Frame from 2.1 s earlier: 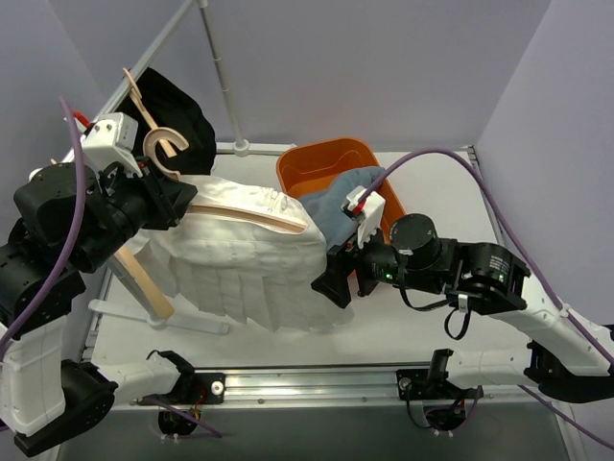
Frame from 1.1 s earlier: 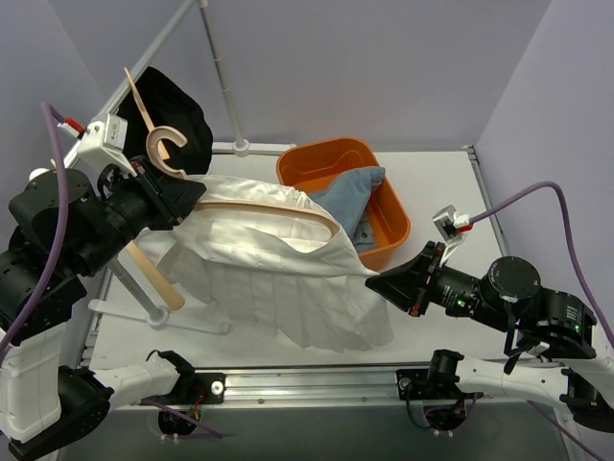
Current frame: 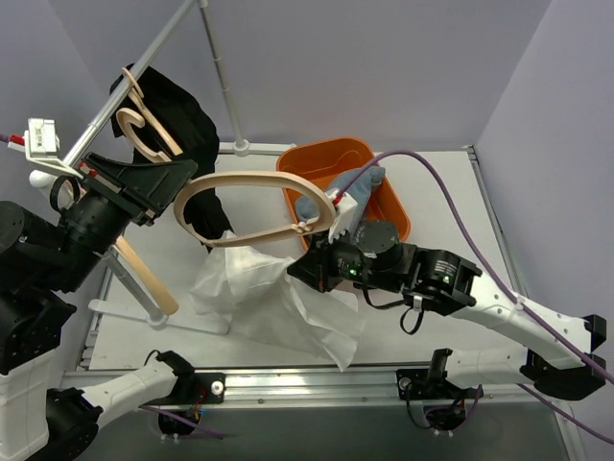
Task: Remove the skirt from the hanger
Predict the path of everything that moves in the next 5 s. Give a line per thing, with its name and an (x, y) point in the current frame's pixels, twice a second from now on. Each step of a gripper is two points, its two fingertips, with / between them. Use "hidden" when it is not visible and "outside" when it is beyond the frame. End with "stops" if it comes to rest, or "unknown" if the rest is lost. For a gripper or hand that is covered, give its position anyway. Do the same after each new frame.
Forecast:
white pleated skirt: (277, 299) (296, 255) (323, 172) (333, 164) (339, 189) (341, 202) stops
beige hanger with rounded ends: (235, 199) (233, 214) (240, 250) (242, 278) (241, 289) (245, 289) (244, 293) (240, 290) (244, 281) (246, 276) (252, 269)
black pleated skirt: (176, 155) (178, 163) (178, 165) (180, 162) (181, 164) (182, 167) (184, 170) stops
robot's left gripper: (190, 162)/(192, 160) (179, 167)/(180, 165) (219, 210)/(223, 210) (227, 236)/(231, 237) (225, 243)/(229, 244) (232, 242)/(236, 243) (231, 248)/(235, 249) (225, 247)/(230, 248) (229, 241)/(234, 242) (237, 234)/(242, 234) (226, 233)/(252, 236)
robot's right gripper: (287, 268)/(287, 268) (312, 193)/(312, 193) (348, 69)/(348, 69) (361, 61)/(361, 61) (335, 175)/(335, 175) (324, 202)/(340, 201) (318, 181)/(351, 180) (335, 280)/(349, 271) (331, 291)/(343, 284) (321, 308)/(327, 303) (316, 314)/(316, 314)

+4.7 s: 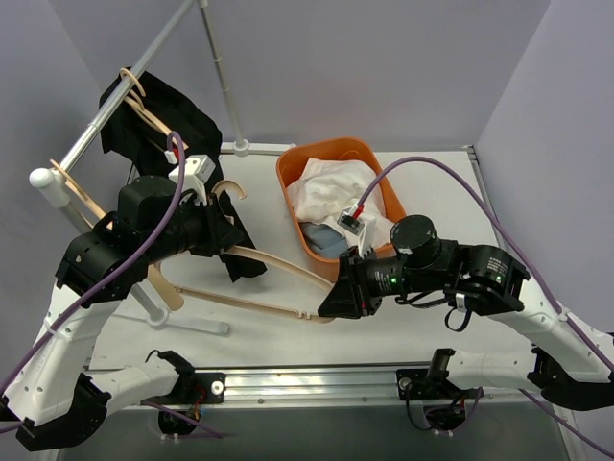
beige hanger with rounded ends: (248, 274) (256, 265) (277, 233) (264, 210) (234, 217) (180, 233) (132, 199) (114, 188) (111, 181) (114, 186) (117, 193)
black pleated skirt: (180, 173) (180, 171) (182, 169) (177, 161) stops
robot's left gripper: (237, 233)/(242, 234) (217, 234)/(250, 237) (221, 253)/(252, 256) (227, 287)/(255, 289) (224, 239)/(241, 261) (164, 118)/(202, 129) (123, 100)/(177, 99) (73, 98)/(130, 92) (75, 112)/(131, 107) (66, 119)/(121, 112) (76, 123)/(129, 115)
robot's right gripper: (318, 312)/(319, 311) (324, 309)/(324, 308) (350, 290)/(351, 290) (338, 260)/(339, 260) (300, 264)/(300, 264) (249, 264)/(249, 264) (205, 227)/(205, 227) (188, 215)/(188, 215) (187, 215)/(187, 215) (195, 221)/(195, 221) (208, 230)/(208, 230)

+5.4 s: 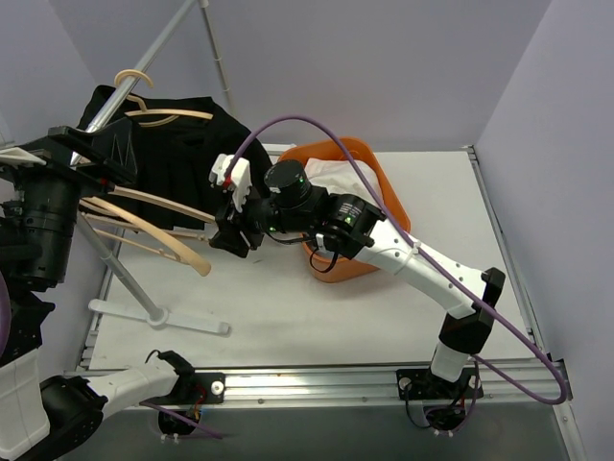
beige hanger with rounded ends: (120, 199) (125, 203) (132, 199) (131, 194) (127, 194) (111, 189) (104, 185) (126, 191) (130, 198) (129, 206) (131, 215)
black pleated skirt: (177, 159) (177, 159) (177, 159) (177, 159) (172, 160) (152, 169) (144, 172) (149, 168) (163, 178) (210, 217) (245, 208)
beige hanger with pointed ends: (151, 121) (151, 121) (151, 121) (151, 121) (146, 122) (124, 129) (116, 129) (114, 124) (128, 129) (185, 157) (217, 149)
robot's left gripper: (72, 127)/(125, 117) (84, 140)/(138, 134) (83, 154)/(136, 151) (102, 162)/(152, 162) (91, 166)/(141, 165) (76, 186)/(123, 183) (78, 193)/(123, 189) (93, 199)/(137, 196) (101, 201)/(143, 200) (158, 189)/(199, 192) (176, 177)/(217, 179)
robot's right gripper: (209, 242)/(216, 228) (241, 166)/(273, 142) (232, 140)/(259, 112) (228, 153)/(248, 124) (213, 151)/(222, 135) (186, 157)/(188, 153) (168, 165)/(171, 161) (176, 158)/(179, 154) (177, 156)/(180, 152) (221, 185)/(225, 184) (260, 164)/(264, 161)

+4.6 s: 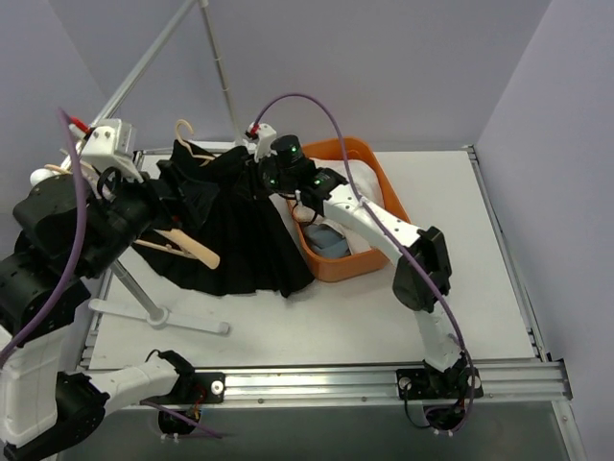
beige hanger with rounded ends: (129, 208) (131, 214) (130, 212) (128, 211) (123, 209) (124, 211) (125, 211) (123, 212) (112, 216) (107, 217) (119, 207)
black pleated skirt: (225, 230) (249, 214) (264, 237) (272, 256) (271, 270) (271, 277) (273, 278) (273, 279) (270, 279) (262, 277) (231, 272)
beige hanger with pointed ends: (203, 166) (222, 155) (240, 178) (250, 198) (247, 210) (244, 220) (245, 223) (246, 225) (249, 225) (248, 225) (231, 212)
robot's left gripper: (174, 183)/(215, 186) (172, 171)/(213, 173) (182, 158)/(219, 158) (177, 177)/(212, 175) (188, 180)/(219, 177) (199, 178)/(222, 176) (206, 176)/(213, 176) (212, 177)/(219, 177) (213, 176)/(216, 176) (210, 177)/(214, 177) (208, 180)/(210, 180)
robot's right gripper: (233, 187)/(237, 185) (274, 167)/(278, 164) (298, 232)/(302, 229) (306, 240)/(310, 238) (308, 252)/(310, 249) (306, 262)/(308, 259) (310, 264)/(311, 261) (310, 265)/(312, 262) (312, 264)/(322, 251) (324, 241)/(340, 225) (301, 228)/(318, 214)

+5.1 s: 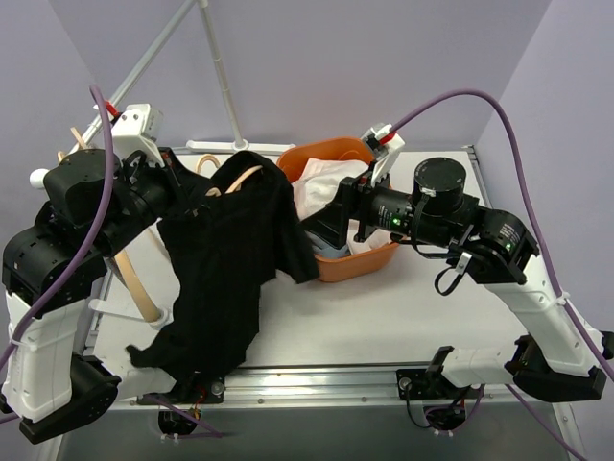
black pleated skirt: (221, 271) (226, 284) (229, 286) (235, 285) (241, 287) (246, 297) (271, 305) (293, 249) (315, 193) (332, 148) (350, 132)
beige hanger with pointed ends: (224, 206) (236, 220) (243, 223) (251, 221) (253, 213) (251, 179) (257, 137) (241, 163) (224, 189) (217, 204) (222, 206)
robot's left gripper: (208, 180)/(210, 180) (220, 197)/(222, 197) (221, 200)/(223, 201) (227, 210)/(228, 211) (201, 216)/(202, 218) (206, 165)/(208, 165) (199, 113)/(200, 113) (125, 165)/(126, 165) (168, 188)/(170, 188) (171, 188)/(173, 188) (188, 182)/(189, 182)
robot's right gripper: (304, 221)/(322, 208) (271, 193)/(293, 184) (287, 187)/(303, 183) (317, 171)/(317, 171) (330, 191)/(330, 191) (305, 232)/(305, 232) (312, 239)/(312, 239) (340, 138)/(340, 138) (364, 19)/(364, 19) outside outside

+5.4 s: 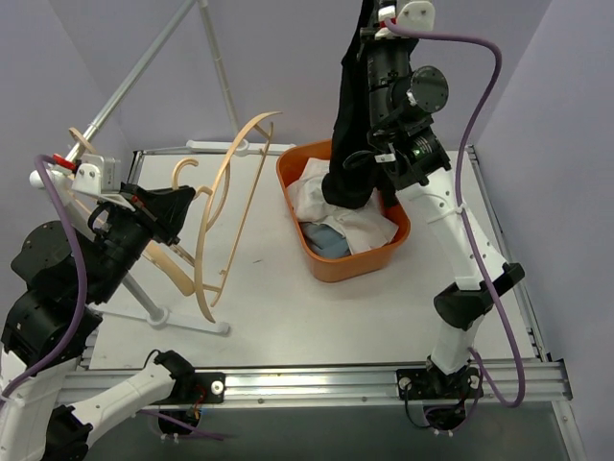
black pleated skirt: (363, 120) (351, 155) (343, 190) (338, 211) stops
beige hanger with pointed ends: (225, 208) (225, 211) (226, 214) (228, 217) (232, 218) (242, 232) (248, 272) (238, 323) (240, 337) (246, 338) (252, 339)
robot's left gripper: (190, 186)/(192, 187) (187, 189)/(189, 189) (192, 189)/(194, 190) (190, 194)/(192, 195) (195, 195)/(197, 195) (209, 202)/(211, 203) (222, 234)/(223, 234) (191, 293)/(192, 294) (188, 314)/(188, 315) (187, 318)/(188, 325) (136, 292)/(144, 305)
robot's right gripper: outside (366, 90)/(366, 90) (356, 162)/(356, 162) (330, 199)/(330, 199) (322, 189)/(351, 188) (342, 175)/(380, 174) (326, 225)/(349, 216) (343, 274)/(354, 257) (336, 304)/(334, 289) (337, 316)/(335, 312) (346, 307)/(346, 303)

